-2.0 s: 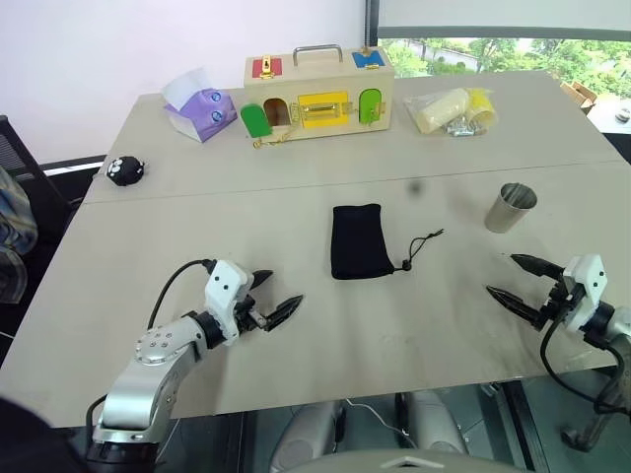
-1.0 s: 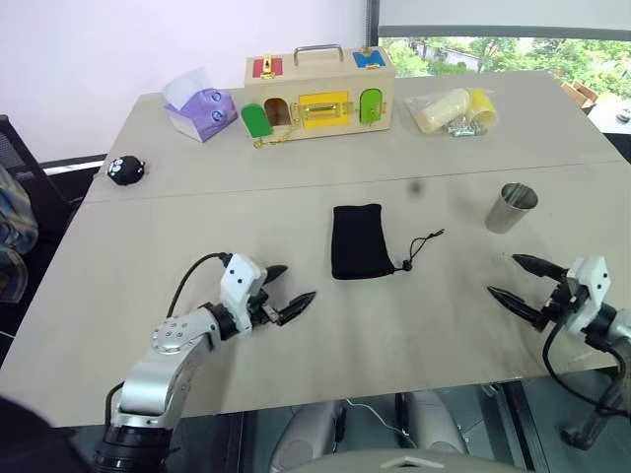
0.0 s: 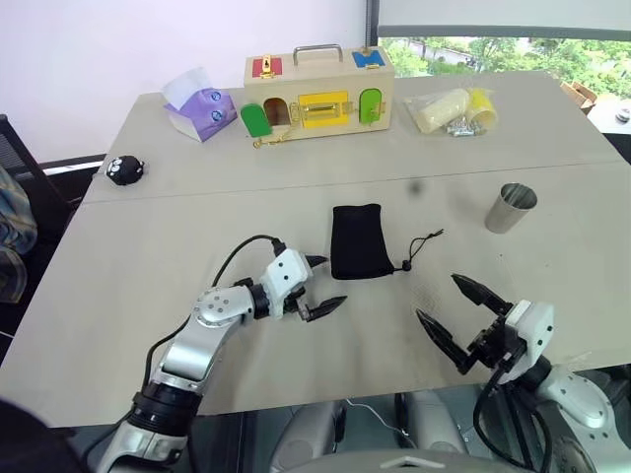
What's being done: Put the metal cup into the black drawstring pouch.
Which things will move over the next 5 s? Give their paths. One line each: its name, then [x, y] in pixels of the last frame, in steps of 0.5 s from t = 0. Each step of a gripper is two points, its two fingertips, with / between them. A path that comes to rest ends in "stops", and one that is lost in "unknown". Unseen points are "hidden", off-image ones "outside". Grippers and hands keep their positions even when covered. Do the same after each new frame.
black drawstring pouch: [359, 243] [359, 243] [360, 236] [364, 227] [368, 201] [356, 199] [364, 197] [360, 194] [354, 191] [356, 193] [349, 184]
metal cup: [510, 208] [510, 208] [510, 208] [510, 208] [511, 209] [497, 215] [411, 214] [393, 186] [390, 188] [389, 178] [375, 205]
left gripper: [328, 259]/[348, 296] [331, 235]/[350, 274] [344, 244]/[346, 262] [348, 235]/[349, 240] [351, 183]/[353, 189] [342, 184]/[344, 189] [357, 186]/[359, 191] [372, 196]/[373, 201] [363, 184]/[364, 189] [359, 182]/[360, 188] [361, 177]/[363, 182]
right gripper: [451, 275]/[415, 309] [452, 275]/[415, 308] [456, 274]/[417, 305] [479, 243]/[440, 279] [525, 185]/[491, 223] [501, 200]/[480, 226] [411, 203]/[393, 227] [391, 174]/[373, 189] [388, 177]/[369, 189] [387, 169]/[370, 179] [373, 193]/[352, 210]

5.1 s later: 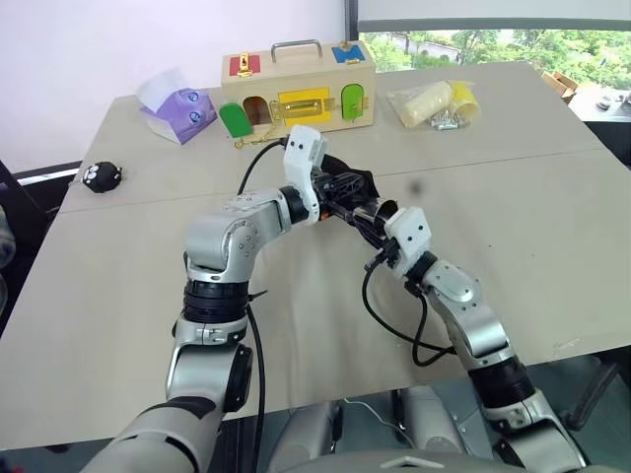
black drawstring pouch: [347, 182] [346, 181] [359, 168] [370, 158] [372, 193] [375, 201] [378, 207] [381, 207] [384, 197] [402, 185] [410, 195]
metal cup: [373, 211] [363, 202] [373, 177] hidden hidden hidden [378, 208] [379, 210] [382, 200] [389, 181] hidden
left gripper: [362, 176]/[364, 181] [368, 180]/[370, 185] [373, 180]/[375, 185] [378, 180]/[380, 184] [376, 184]/[378, 189] [376, 183]/[378, 188] [372, 180]/[374, 185] [371, 180]/[372, 185] [369, 180]/[371, 186] [371, 173]/[379, 180] [386, 157]/[404, 163]
right gripper: [370, 198]/[348, 216] [368, 193]/[347, 214] [379, 170]/[367, 187] [395, 161]/[385, 171] [386, 184]/[368, 198] [392, 190]/[375, 208] [423, 193]/[398, 229] [427, 219]/[407, 240] [433, 171]/[421, 182] [456, 80]/[449, 87] [417, 90]/[411, 98]

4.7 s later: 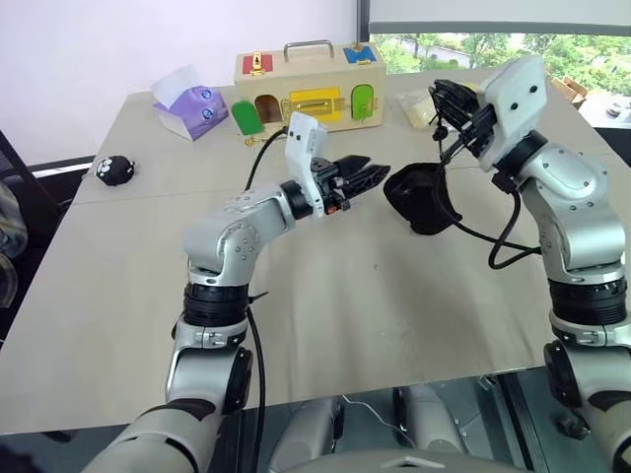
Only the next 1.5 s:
black drawstring pouch: [421, 197] [403, 194] [394, 198] [407, 202]
left gripper: [371, 158]/[391, 167] [396, 157]/[412, 161] [405, 160]/[414, 163] [385, 180]/[398, 192]
right gripper: [435, 81]/[429, 89] [405, 96]/[399, 105] [436, 41]/[430, 45] [486, 0]/[479, 0]

